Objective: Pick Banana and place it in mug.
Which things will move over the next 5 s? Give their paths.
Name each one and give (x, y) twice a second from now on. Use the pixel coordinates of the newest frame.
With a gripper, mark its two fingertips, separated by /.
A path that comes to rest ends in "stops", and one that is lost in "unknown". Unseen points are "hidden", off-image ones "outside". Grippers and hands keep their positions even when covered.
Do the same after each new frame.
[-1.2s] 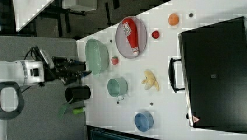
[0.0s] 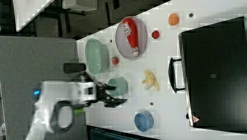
peeled toy banana: (150, 80) (150, 80) (150, 80) (149, 77) (141, 77) (120, 82) (98, 88) (90, 92) (97, 94) (108, 91) (116, 88)
robot gripper: (127, 101)/(116, 88) (139, 92)/(133, 86) (151, 84)/(148, 83) (152, 81)/(150, 81) (146, 81)/(144, 81) (125, 87)/(123, 87) (104, 93)/(102, 92) (95, 97)/(93, 96) (101, 99)/(98, 99) (107, 96)/(101, 93) (109, 93)/(100, 85)

